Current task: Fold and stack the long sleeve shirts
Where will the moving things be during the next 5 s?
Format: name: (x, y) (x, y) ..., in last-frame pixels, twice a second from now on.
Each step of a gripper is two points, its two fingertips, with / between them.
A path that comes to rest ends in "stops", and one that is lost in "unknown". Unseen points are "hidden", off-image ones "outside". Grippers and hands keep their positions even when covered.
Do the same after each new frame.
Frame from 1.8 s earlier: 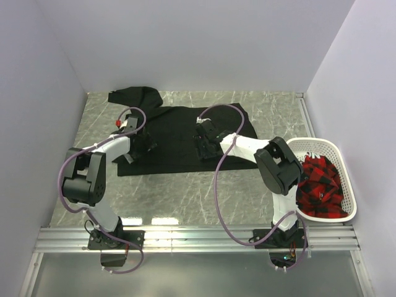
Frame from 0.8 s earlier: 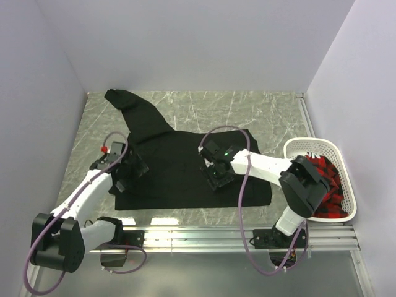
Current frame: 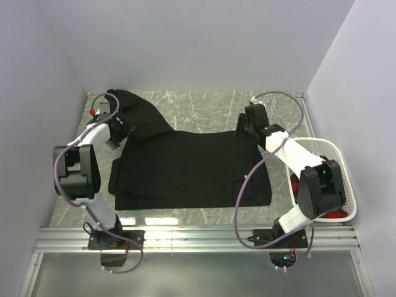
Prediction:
robot's left gripper: (120, 145)/(132, 133) (128, 140)/(136, 132) (134, 138)/(137, 135) (135, 134)/(136, 133) (135, 132)/(135, 132) (135, 131)/(136, 131) (136, 131)/(136, 131) (135, 125)/(135, 125) (130, 117)/(130, 117) (127, 127)/(127, 127) (124, 144)/(124, 144)
robot's right gripper: (236, 134)/(245, 136) (242, 131)/(251, 133) (245, 131)/(254, 134) (246, 129)/(254, 132) (242, 131)/(249, 131) (245, 131)/(251, 131) (245, 133)/(248, 133) (247, 133)/(247, 133) (251, 130)/(251, 130) (255, 138)/(255, 138) (253, 152)/(253, 152)

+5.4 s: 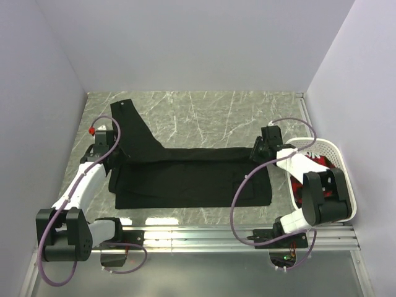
black long sleeve shirt: (183, 171) (183, 171) (183, 171) (183, 171) (183, 171) (183, 171) (183, 171) (183, 171) (183, 172) (185, 173) (189, 177)
robot's left gripper: (125, 159)/(125, 159) (126, 164)/(127, 164) (126, 163)/(126, 163) (119, 168)/(129, 161) (103, 140)/(117, 127) (103, 123)/(113, 115) (105, 124)/(115, 116) (112, 125)/(119, 120) (120, 123)/(120, 123) (137, 113)/(137, 113) (170, 147)/(170, 147)
robot's right gripper: (250, 158)/(255, 160) (244, 144)/(248, 146) (245, 165)/(249, 167) (250, 160)/(254, 162) (238, 151)/(252, 153) (232, 158)/(245, 158) (232, 158)/(245, 158) (233, 159)/(246, 159) (233, 159)/(245, 159) (234, 157)/(246, 157) (226, 149)/(237, 145)

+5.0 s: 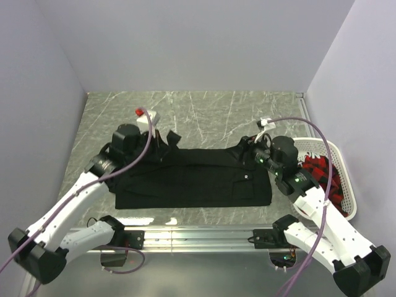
robot's left gripper: (170, 147)/(170, 147) (176, 162)/(176, 162) (177, 163)/(177, 163) (177, 163)/(177, 163) (176, 166)/(176, 166) (177, 165)/(177, 165) (177, 165)/(177, 165) (166, 152)/(174, 163) (142, 133)/(164, 140) (122, 138)/(143, 134) (131, 149)/(142, 144)
robot's right gripper: (226, 149)/(237, 145) (197, 148)/(204, 142) (183, 147)/(187, 142) (183, 154)/(183, 147) (183, 149)/(181, 140) (186, 153)/(183, 145) (187, 154)/(187, 154) (192, 152)/(192, 152) (199, 152)/(199, 152) (201, 188)/(201, 188) (204, 203)/(204, 203)

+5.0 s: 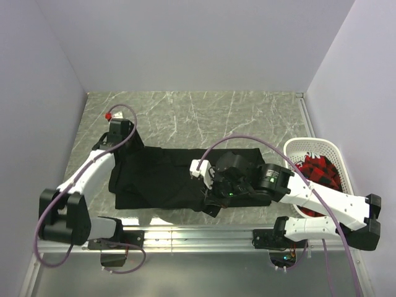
black long sleeve shirt: (190, 179) (190, 180) (190, 181) (190, 182) (190, 182) (190, 183) (190, 183) (187, 182) (183, 180) (183, 177) (183, 176)
robot's left gripper: (130, 149)/(142, 145) (134, 151)/(144, 146) (129, 153)/(138, 147) (121, 156)/(132, 148) (120, 155)/(129, 149) (118, 158)/(124, 153) (119, 156)/(125, 151) (122, 154)/(122, 154) (108, 155)/(113, 150) (96, 141)/(109, 129) (110, 141)/(129, 132)
robot's right gripper: (204, 202)/(204, 202) (210, 213)/(210, 213) (212, 226)/(212, 226) (216, 233)/(216, 233) (221, 234)/(221, 234) (227, 239)/(227, 239) (218, 237)/(218, 237) (216, 234)/(216, 234) (215, 233)/(215, 233) (204, 185)/(204, 185) (222, 161)/(222, 161)

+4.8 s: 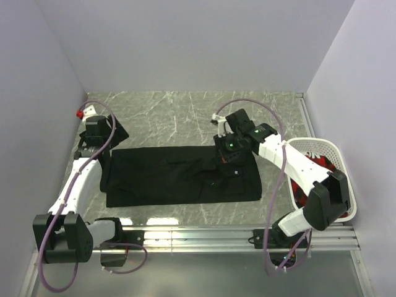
robot's left gripper: (105, 143)/(123, 132) (118, 144)/(138, 137) (121, 146)/(141, 140) (125, 151)/(145, 145) (125, 153)/(145, 148) (125, 154)/(145, 149) (125, 154)/(145, 149) (126, 155)/(145, 150) (126, 156)/(145, 151) (128, 157)/(146, 149) (140, 163)/(146, 158)
robot's right gripper: (215, 163)/(215, 163) (228, 160)/(228, 160) (231, 157)/(237, 158) (225, 156)/(233, 158) (222, 158)/(230, 161) (222, 161)/(227, 162) (228, 156)/(228, 156) (240, 161)/(240, 161) (242, 161)/(244, 162) (221, 148)/(230, 150) (160, 166)/(165, 164)

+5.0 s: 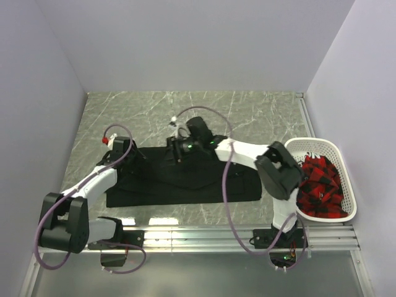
black long sleeve shirt: (183, 176) (183, 174) (183, 174) (184, 174) (184, 174) (180, 167) (178, 164) (176, 162) (176, 161) (176, 155) (175, 152)
robot's left gripper: (140, 163)/(146, 158) (141, 166)/(142, 163) (138, 162)/(139, 160) (128, 157)/(137, 143) (131, 175)/(142, 162) (138, 152)/(149, 141) (156, 118)/(169, 110) (149, 110)/(164, 102) (148, 137)/(163, 128) (155, 124)/(169, 117) (149, 127)/(165, 118)
robot's right gripper: (160, 166)/(165, 164) (158, 184)/(162, 184) (185, 189)/(189, 191) (201, 176)/(209, 174) (219, 172)/(229, 170) (205, 184)/(214, 179) (173, 197)/(181, 191) (192, 172)/(202, 168) (201, 181)/(208, 178) (194, 183)/(201, 180) (197, 167)/(207, 165)

